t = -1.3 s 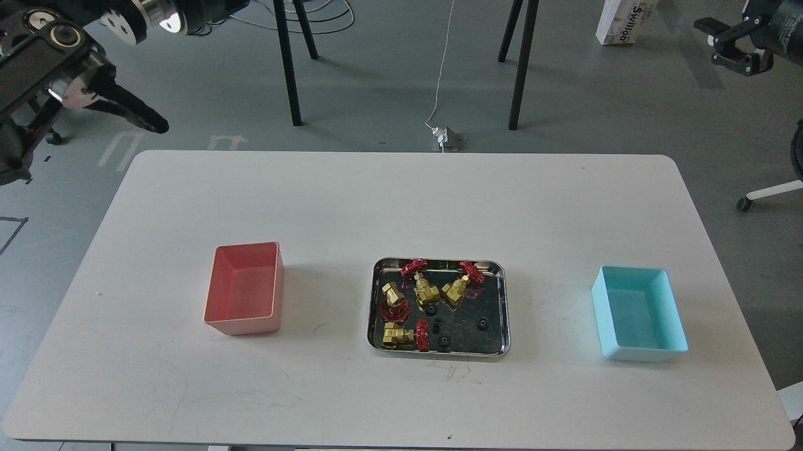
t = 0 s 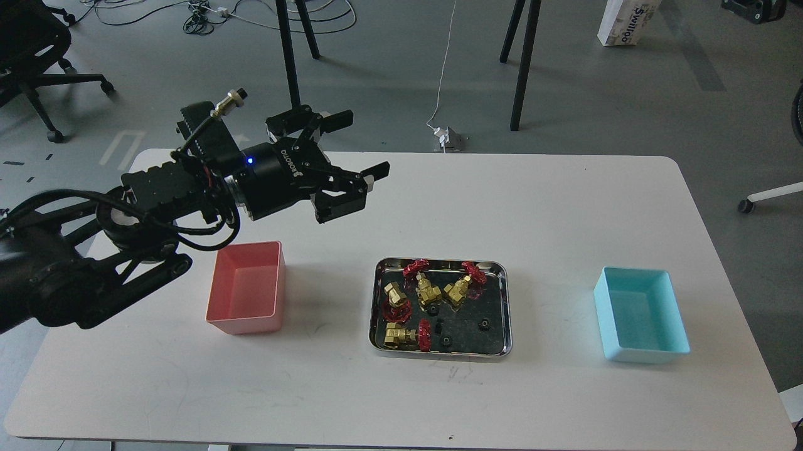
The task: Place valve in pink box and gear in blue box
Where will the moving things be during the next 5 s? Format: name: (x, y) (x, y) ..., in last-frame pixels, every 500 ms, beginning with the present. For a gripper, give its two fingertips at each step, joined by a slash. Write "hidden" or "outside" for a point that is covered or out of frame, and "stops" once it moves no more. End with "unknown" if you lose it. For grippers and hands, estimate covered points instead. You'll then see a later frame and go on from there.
brass valve with red handwheel: (395, 302) (395, 302) (395, 302) (395, 302) (400, 294) (309, 250) (252, 252) (246, 274) (255, 282) stops
robot's left gripper: (384, 178)/(351, 132) (412, 272)/(379, 236) (432, 302)/(399, 270) (421, 303)/(399, 282) (415, 295)/(409, 290) (326, 226)/(317, 220) (247, 243)/(237, 237) (256, 260)/(224, 242) (198, 61)/(164, 78) outside outside
robot's right gripper: outside outside outside outside outside outside outside outside outside/(613, 6) (444, 231)/(485, 218) (468, 333)/(497, 297)

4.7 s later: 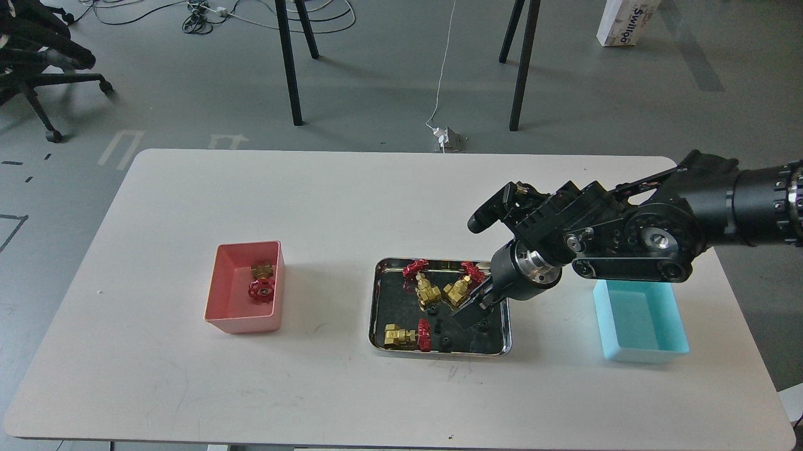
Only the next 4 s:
small black gear: (483, 324) hidden hidden hidden (474, 341) (507, 302) (602, 282) (638, 304) (641, 297)
robot's right gripper: (454, 318)/(487, 286) (459, 337)/(482, 306) (466, 341)/(484, 310) (471, 338)/(486, 314) (480, 327)/(483, 322) (465, 278)/(468, 275) (616, 282)/(621, 280) (632, 307)/(668, 297) (574, 113)/(606, 136)

